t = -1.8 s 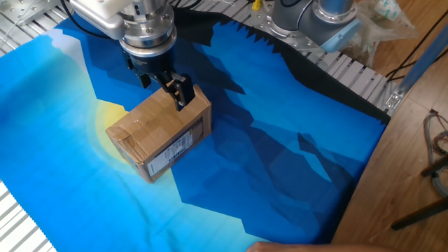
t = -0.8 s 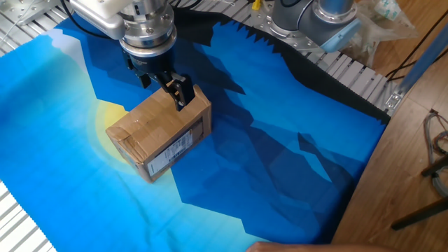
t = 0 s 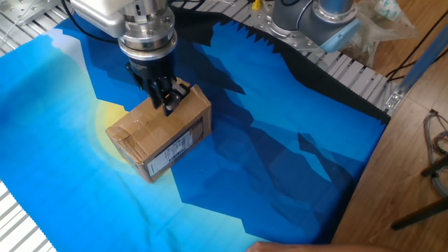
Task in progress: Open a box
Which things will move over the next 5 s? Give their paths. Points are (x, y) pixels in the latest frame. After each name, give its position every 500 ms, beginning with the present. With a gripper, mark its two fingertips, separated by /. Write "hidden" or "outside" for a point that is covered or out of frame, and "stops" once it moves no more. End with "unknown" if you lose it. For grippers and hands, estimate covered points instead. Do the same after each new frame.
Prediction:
gripper: (165, 108)/(165, 107) (165, 111)/(165, 110) (162, 109)/(161, 108) (157, 105)/(157, 105) (159, 107)/(159, 107) (159, 112)/(159, 112) (158, 112)/(157, 112) (157, 107)/(156, 107) (160, 113)/(159, 113) (164, 114)/(163, 114) (175, 125)/(175, 124)

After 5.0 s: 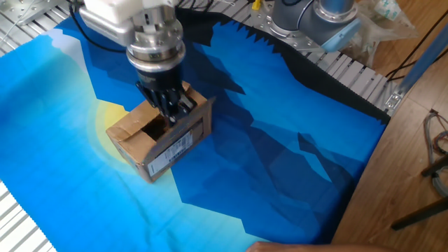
brown cardboard box: (160, 131) (162, 131) (165, 132) (163, 132) (162, 130) (161, 129) (160, 129) (159, 128) (157, 124) (156, 122) (154, 121)
gripper: (174, 123)/(173, 123) (183, 142)/(182, 142) (178, 154)/(177, 154) (175, 161)/(174, 161) (170, 150)/(169, 150) (168, 137)/(167, 137) (163, 126)/(162, 126) (165, 120)/(165, 120) (160, 110)/(159, 110) (159, 97)/(158, 97) (154, 84)/(154, 84)

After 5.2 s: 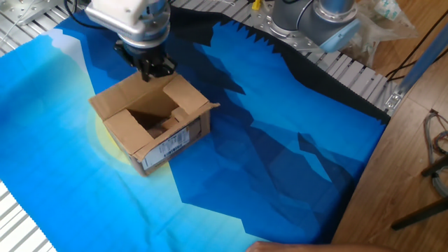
brown cardboard box: (153, 120) (153, 120) (153, 120) (154, 120) (154, 120) (154, 120) (154, 120) (158, 118) (170, 112) (175, 109) (176, 108)
gripper: (149, 77)/(148, 77) (147, 84)/(147, 84) (149, 95)/(149, 95) (151, 93)/(150, 93) (159, 98)/(158, 98) (163, 111)/(162, 111) (169, 115)/(168, 115) (182, 109)/(182, 109) (202, 92)/(201, 92) (210, 80)/(210, 80) (222, 77)/(222, 77)

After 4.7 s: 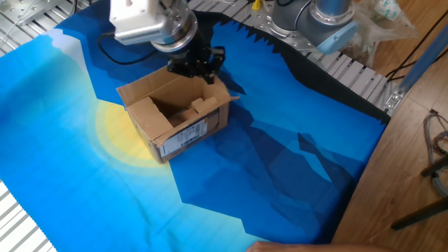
gripper: (214, 79)/(213, 79) (225, 78)/(224, 78) (224, 88)/(223, 88) (218, 78)/(217, 78) (211, 80)/(211, 80) (194, 97)/(194, 97) (181, 109)/(180, 109) (172, 116)/(171, 116) (161, 119)/(160, 119) (158, 113)/(158, 113) (159, 107)/(159, 107)

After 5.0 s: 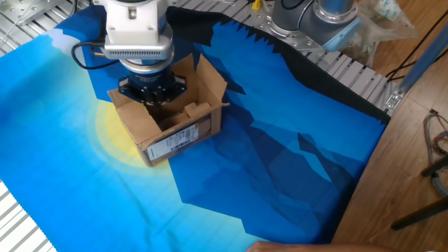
gripper: (160, 107)/(160, 107) (168, 108)/(167, 109) (170, 113)/(170, 113) (163, 119)/(162, 119) (148, 121)/(148, 121) (140, 115)/(139, 115) (123, 110)/(123, 110) (109, 117)/(109, 117) (110, 135)/(109, 135) (112, 141)/(112, 141) (119, 145)/(118, 145)

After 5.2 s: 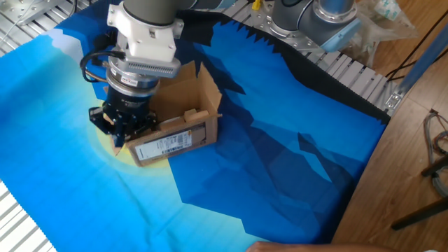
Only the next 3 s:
gripper: (120, 142)/(120, 142) (118, 121)/(117, 121) (136, 107)/(136, 107) (161, 100)/(160, 100) (169, 97)/(169, 97) (172, 82)/(171, 81) (175, 70)/(175, 70)

